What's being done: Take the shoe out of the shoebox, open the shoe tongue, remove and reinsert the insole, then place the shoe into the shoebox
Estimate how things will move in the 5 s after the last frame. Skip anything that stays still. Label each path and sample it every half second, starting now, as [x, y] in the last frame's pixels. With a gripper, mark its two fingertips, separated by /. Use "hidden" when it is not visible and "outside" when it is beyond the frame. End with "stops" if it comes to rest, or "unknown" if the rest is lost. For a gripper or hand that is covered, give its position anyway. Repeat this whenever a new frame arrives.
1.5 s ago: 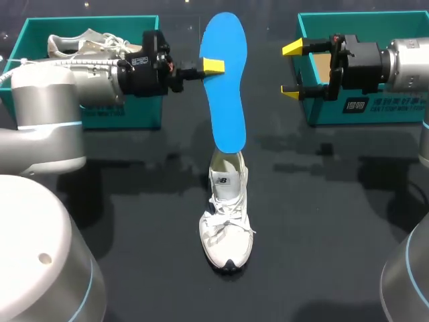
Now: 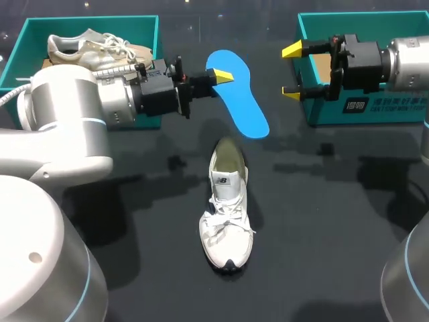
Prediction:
robot's right gripper: [281, 57]/[282, 89] [282, 53]/[290, 85] [262, 36]/[285, 66] [237, 38]/[274, 59] [209, 47]/[254, 57] [194, 53]/[241, 55] [195, 49]/[242, 54] [236, 49]/[278, 65] [262, 50]/[292, 75] [265, 51]/[281, 82] [269, 55]/[275, 90]

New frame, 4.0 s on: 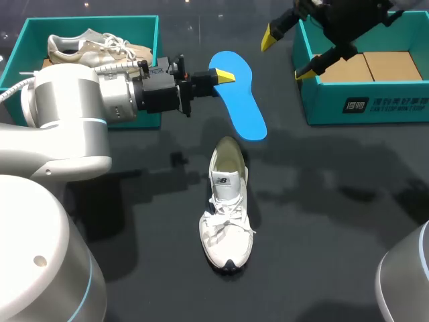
blue and black insole: [237, 94] [237, 94] [237, 94] [236, 92] [232, 84] [227, 75] [216, 64] [214, 61] [216, 63] [218, 72] [220, 79]
robot's left gripper: [234, 80]/[234, 78] [234, 80]/[234, 78] [234, 80]/[234, 78] [234, 80]/[234, 78] [229, 68]/[229, 66] [224, 65]/[223, 64] [214, 60]/[214, 60] [214, 62]/[214, 63] [218, 66]/[218, 68] [220, 78]/[220, 80] [220, 81]/[220, 83]
robot's right gripper: [262, 50]/[292, 75] [265, 51]/[281, 82] [269, 55]/[275, 90] [269, 61]/[274, 96] [270, 67]/[270, 101] stops

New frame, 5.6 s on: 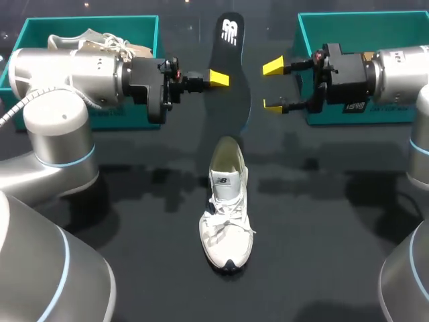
blue and black insole: [227, 78] [232, 80] [237, 86] [240, 85] [242, 87] [246, 88] [250, 89] [253, 91] [252, 94] [250, 97] [246, 99]
robot's left gripper: [228, 84]/[228, 85] [232, 85]/[232, 87] [236, 89]/[236, 91] [240, 88]/[240, 90] [242, 90]/[242, 92] [240, 88]/[238, 98] [220, 85]/[210, 111] [210, 74]/[199, 107] [202, 66]/[192, 105] [197, 90]/[187, 126] [193, 105]/[187, 132]
robot's right gripper: [262, 73]/[263, 103] [255, 83]/[257, 108] [246, 88]/[248, 112] [241, 95]/[242, 106] [241, 100]/[241, 104] [243, 101]/[243, 103] [251, 103]/[251, 104] [252, 103]/[252, 104] [250, 105]/[251, 107] [244, 115]/[245, 116] [244, 117]/[244, 118]

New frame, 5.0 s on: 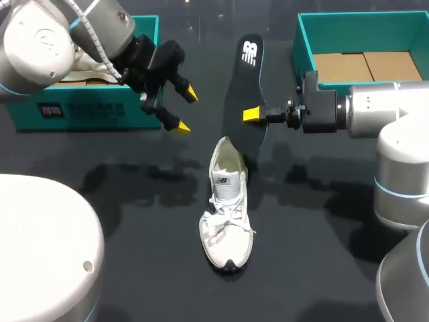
blue and black insole: [246, 99] [241, 101] [237, 104] [233, 103] [231, 104] [230, 104] [229, 105] [229, 106] [232, 111] [234, 115] [236, 125]
robot's left gripper: [193, 105]/[187, 132] [193, 120]/[190, 147] [199, 136]/[192, 165] [196, 144]/[189, 173] [200, 150]/[193, 179] [206, 155]/[200, 183] stops
robot's right gripper: [244, 117]/[244, 118] [238, 123]/[238, 124] [234, 128]/[234, 128] [231, 128]/[231, 128] [227, 130]/[227, 130] [226, 131]/[226, 131] [226, 130]/[225, 130] [223, 132]/[223, 132] [227, 136]/[227, 135] [228, 142]/[228, 141] [231, 150]/[231, 149]

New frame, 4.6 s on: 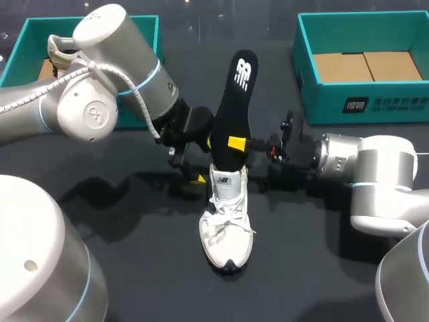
blue and black insole: [234, 115] [237, 127] [235, 133] [233, 137] [233, 141] [232, 144] [229, 143] [226, 141] [228, 144] [224, 144] [222, 142]
robot's right gripper: [228, 142]/[228, 141] [231, 152]/[231, 152] [229, 161]/[229, 161] [227, 165]/[227, 165] [225, 173]/[225, 172] [223, 177]/[224, 173] [223, 174]/[223, 170] [224, 168]/[224, 167] [227, 173]/[227, 173] [224, 173]/[224, 171] [223, 169]/[223, 166]

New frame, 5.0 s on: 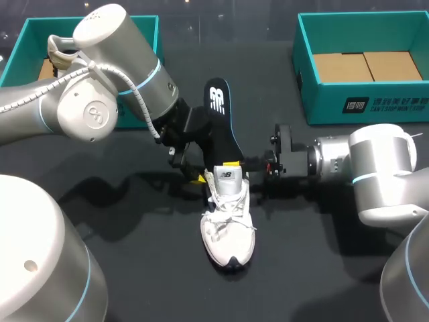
robot's right gripper: [223, 169]/[223, 166] [223, 166]/[223, 166] [224, 173]/[224, 172] [222, 171]/[222, 168] [223, 168]/[222, 164] [222, 165]/[222, 164] [224, 172]/[224, 172] [222, 178]/[222, 177] [220, 176]/[220, 171] [220, 169]/[220, 165] [220, 165]/[221, 164]

